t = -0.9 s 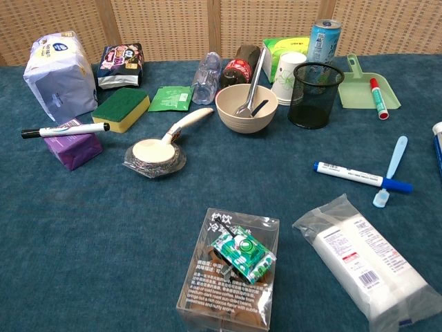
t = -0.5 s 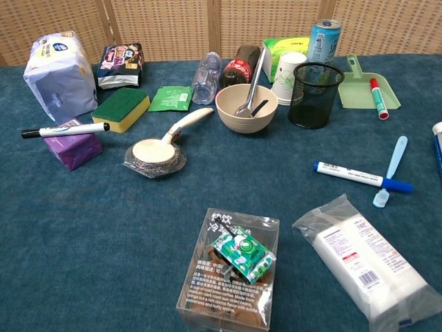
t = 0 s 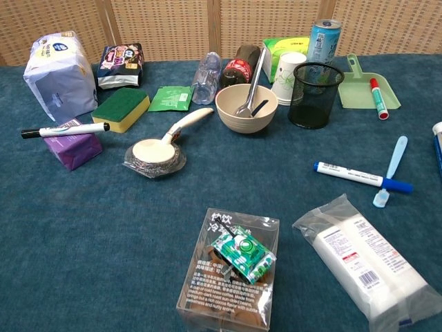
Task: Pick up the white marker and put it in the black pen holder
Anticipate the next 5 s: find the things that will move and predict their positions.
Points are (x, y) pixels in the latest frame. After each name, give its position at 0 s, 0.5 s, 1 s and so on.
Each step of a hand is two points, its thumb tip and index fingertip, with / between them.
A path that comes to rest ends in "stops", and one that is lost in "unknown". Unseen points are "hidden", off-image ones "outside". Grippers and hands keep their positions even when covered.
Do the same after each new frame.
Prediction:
white marker with blue cap: (363, 177) (363, 177) (363, 177) (363, 177) (363, 177) (363, 177) (363, 172) (361, 142) (359, 83) (357, 26) (358, 42)
five-fingered robot hand: outside (389, 154)/(372, 119) (342, 176)/(328, 144) (336, 182)/(323, 151) (342, 187)/(330, 160) (356, 186)/(349, 167) (357, 180)/(354, 165) (357, 150)/(356, 136) (355, 93)/(354, 78) (356, 37)/(351, 24) (366, 44)/(354, 35)

